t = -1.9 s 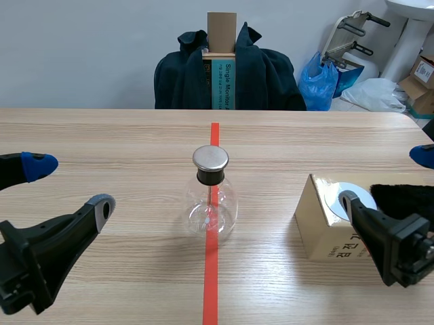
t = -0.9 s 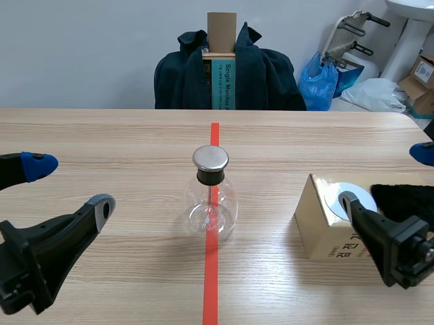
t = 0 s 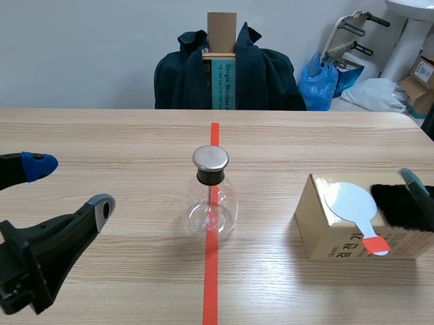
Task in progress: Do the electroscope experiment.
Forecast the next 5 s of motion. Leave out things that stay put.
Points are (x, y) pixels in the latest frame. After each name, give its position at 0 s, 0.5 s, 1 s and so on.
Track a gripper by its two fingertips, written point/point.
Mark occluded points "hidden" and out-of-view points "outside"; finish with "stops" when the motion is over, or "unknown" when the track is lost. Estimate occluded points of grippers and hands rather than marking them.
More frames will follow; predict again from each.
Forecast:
white round paddle with red-taped handle: (357, 213) (357, 213) (357, 213) (357, 213) (357, 213) (357, 213) (357, 212) (360, 207) (362, 202) hidden hidden
robot's left gripper: (53, 166)/(103, 197) (58, 173)/(101, 202) (58, 174)/(102, 206) (60, 180)/(102, 212) (60, 180)/(102, 212) (60, 180)/(102, 212) (60, 180)/(102, 212) (60, 180)/(102, 212) (60, 180)/(102, 212) (60, 180)/(102, 212) (71, 181)/(101, 208)
robot's right gripper: (407, 169)/outside outside (426, 291)/outside (375, 285)/outside (365, 277)/(405, 225) (362, 259)/(398, 207) (362, 259)/(398, 207) (376, 236)/(377, 236) (386, 228)/(386, 228) outside outside

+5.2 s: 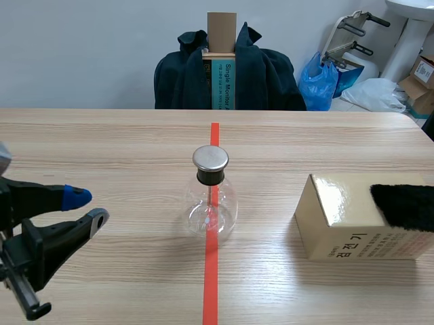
white round paddle with red-taped handle: hidden hidden hidden (244, 94) (233, 116) (222, 138) (227, 146) (261, 135) (247, 139) (222, 146) (241, 141)
robot's left gripper: (88, 199)/(100, 211) (121, 212)/(121, 212) (172, 221)/(172, 221) (174, 218)/(174, 218) stops
robot's right gripper: outside outside outside (262, 125)/(263, 124) (254, 164)/(254, 163) (238, 172)/(239, 171) (250, 162)/(250, 161) (280, 153)/(280, 152) (262, 158)/(262, 157) (238, 169)/(238, 168) (253, 161)/(253, 160)

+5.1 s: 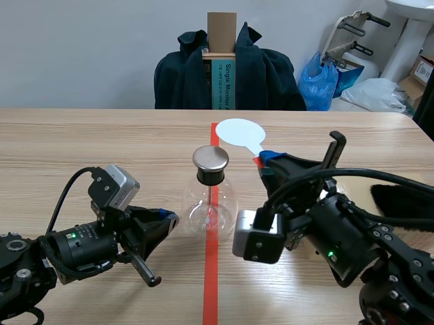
white round paddle with red-taped handle: (245, 139) (284, 119) hidden hidden (433, 74) (433, 201) (407, 229) (415, 229) (418, 226) (418, 222) (418, 218)
robot's left gripper: (174, 218)/(174, 218) (174, 218)/(174, 218) (161, 226)/(165, 230) (85, 214)/(118, 272) (65, 216)/(92, 295) (65, 212)/(94, 289) stops
robot's right gripper: (261, 158)/(261, 157) (297, 139)/(298, 138) (385, 14)/(387, 12) outside outside outside outside outside outside outside outside

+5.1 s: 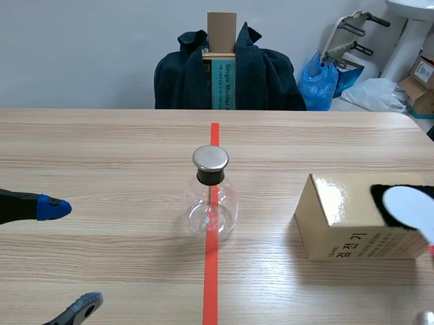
white round paddle with red-taped handle: (418, 217) (428, 217) (433, 217) hidden hidden hidden hidden hidden (277, 59) (252, 125) (222, 145)
robot's left gripper: (65, 213)/(94, 289) (65, 212)/(96, 287) (65, 212)/(96, 288) (65, 212)/(96, 288) (65, 212)/(96, 288) (71, 220)/(79, 237) (116, 211)/(116, 211) (166, 227)/(166, 227) (169, 221)/(169, 221) stops
robot's right gripper: outside outside outside outside outside outside outside outside (282, 86)/(282, 85) (266, 145)/(267, 144) (235, 173)/(235, 172)

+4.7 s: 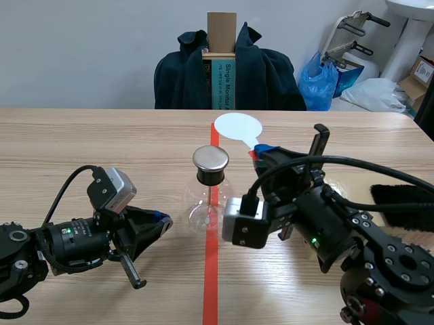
white round paddle with red-taped handle: (242, 133) (208, 153) (215, 151) (248, 139) (229, 148) (211, 167) (250, 152) (241, 155) (225, 156) (218, 156) (218, 156)
robot's right gripper: (258, 151)/(258, 150) (231, 173)/(231, 172) (235, 170)/(235, 170) (268, 157)/(268, 156) (248, 168)/(248, 167) (233, 188)/(233, 187) (265, 172)/(266, 172) (267, 172)/(267, 171) (239, 178)/(240, 177) stops

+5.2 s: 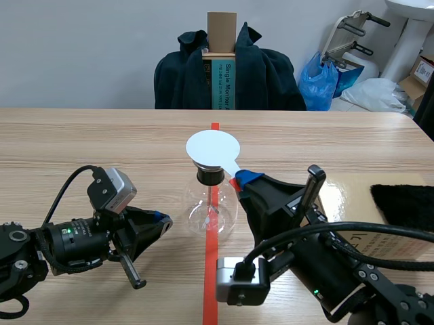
white round paddle with red-taped handle: (218, 156) (217, 157) (217, 157) (220, 156) (246, 147) (241, 150) (230, 155) (229, 156) (250, 150) (247, 151) (229, 157)
robot's right gripper: (239, 179)/(239, 178) (238, 179)/(239, 178) (238, 179)/(239, 178) (238, 179)/(238, 178) (268, 166)/(268, 165) (261, 172)/(262, 171) (242, 180)/(242, 179) (250, 176)/(250, 176) (276, 167)/(276, 166) (248, 177)/(248, 176) (239, 182)/(239, 181)

